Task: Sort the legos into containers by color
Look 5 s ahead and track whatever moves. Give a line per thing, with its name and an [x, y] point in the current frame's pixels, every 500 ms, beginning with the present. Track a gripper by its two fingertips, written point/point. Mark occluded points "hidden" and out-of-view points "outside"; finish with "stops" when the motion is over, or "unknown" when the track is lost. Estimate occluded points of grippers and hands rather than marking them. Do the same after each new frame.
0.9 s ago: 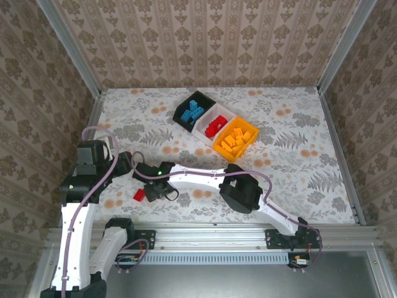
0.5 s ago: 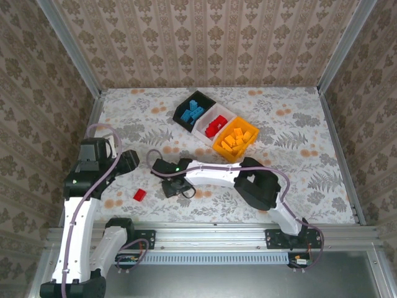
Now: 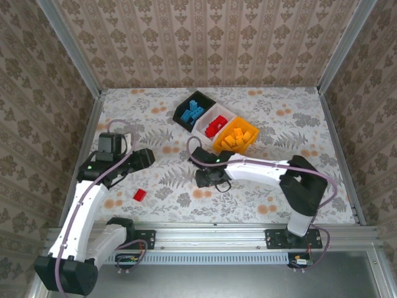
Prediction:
square red lego brick: [140, 195] [140, 195] [140, 195] [140, 195] [140, 195] [140, 195] [141, 196] [145, 200] [149, 204] stops
robot's left gripper: [139, 161]/[152, 157] [151, 162]/[163, 159] [139, 169]/[159, 162] [135, 176]/[155, 168] [133, 184]/[156, 179] [134, 191]/[154, 186] [141, 189]/[152, 187] [146, 196]/[161, 194] [150, 197]/[168, 194] [115, 157]/[135, 148] [119, 167]/[138, 159]
robot's right gripper: [202, 181]/[212, 179] [214, 135]/[225, 135] [210, 113]/[219, 113] [207, 118]/[220, 118] [215, 126]/[230, 127] [221, 144]/[235, 144] [220, 140]/[234, 141] [219, 141]/[234, 142] [211, 149]/[225, 148] [187, 210]/[188, 191] [161, 217]/[156, 199]

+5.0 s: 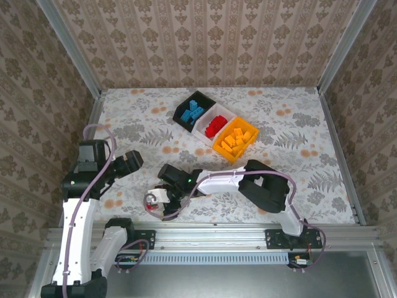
square red lego brick: [151, 206] [148, 209] [143, 207] [143, 202] hidden hidden [217, 112] [210, 122] stops
robot's left gripper: [119, 167]/[138, 159] [118, 169]/[137, 160] [118, 171]/[137, 162] [118, 172]/[137, 163] [122, 172]/[140, 163] [138, 169]/[155, 161] [140, 172]/[158, 165] [139, 173]/[158, 166] [135, 165]/[155, 157] [114, 144]/[136, 135] [108, 148]/[132, 145]
robot's right gripper: [161, 217]/[156, 199] [152, 215]/[148, 199] [146, 212]/[143, 196] [146, 206]/[145, 200] [182, 185]/[184, 179] [217, 123]/[223, 120] [218, 110]/[224, 108] [216, 108]/[228, 105] [234, 97]/[254, 94] [267, 117]/[291, 117] [282, 126]/[306, 129]

